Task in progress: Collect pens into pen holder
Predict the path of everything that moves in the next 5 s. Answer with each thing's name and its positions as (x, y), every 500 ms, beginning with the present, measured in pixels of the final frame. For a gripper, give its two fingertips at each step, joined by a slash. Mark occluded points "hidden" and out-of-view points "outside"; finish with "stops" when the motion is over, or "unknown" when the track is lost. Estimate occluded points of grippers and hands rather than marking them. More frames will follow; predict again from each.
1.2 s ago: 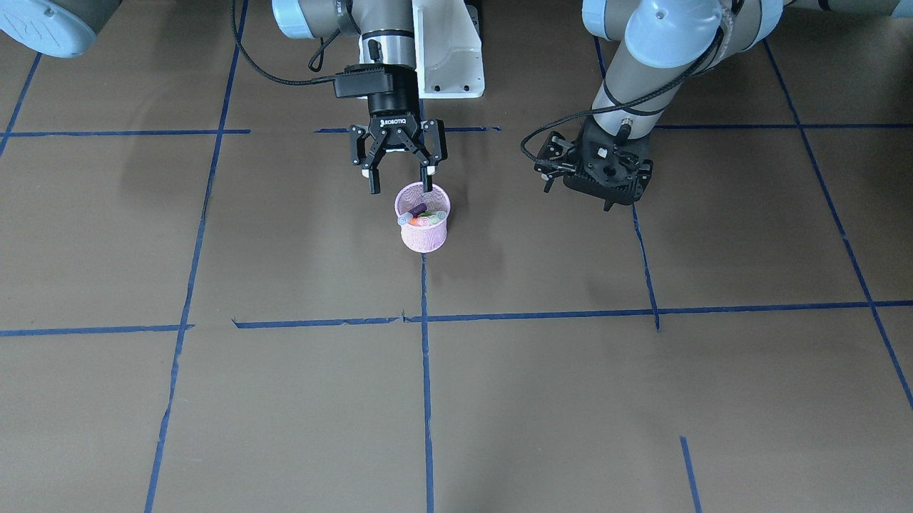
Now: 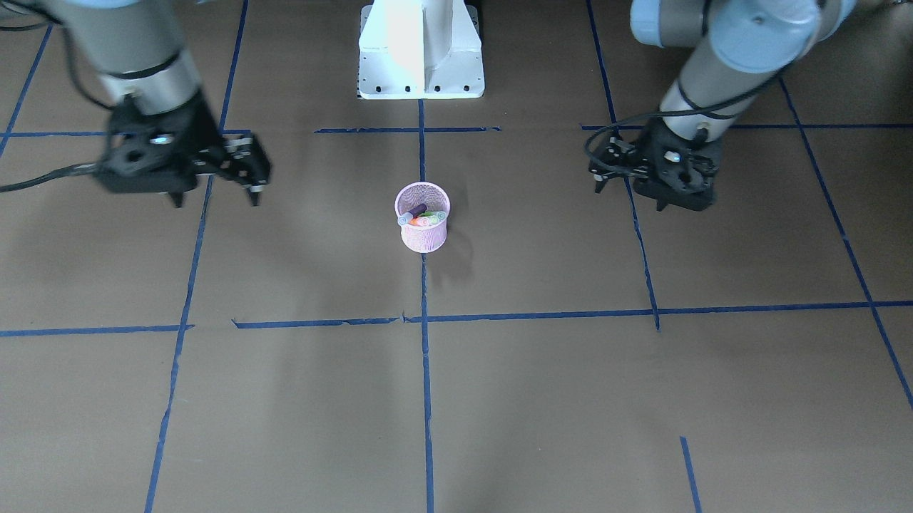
robot's left gripper: (652, 208)/(596, 191) (784, 223)/(723, 204) outside/(868, 192) outside outside stops
robot's right gripper: (258, 200)/(188, 203) (31, 203)/outside outside outside outside outside outside stops

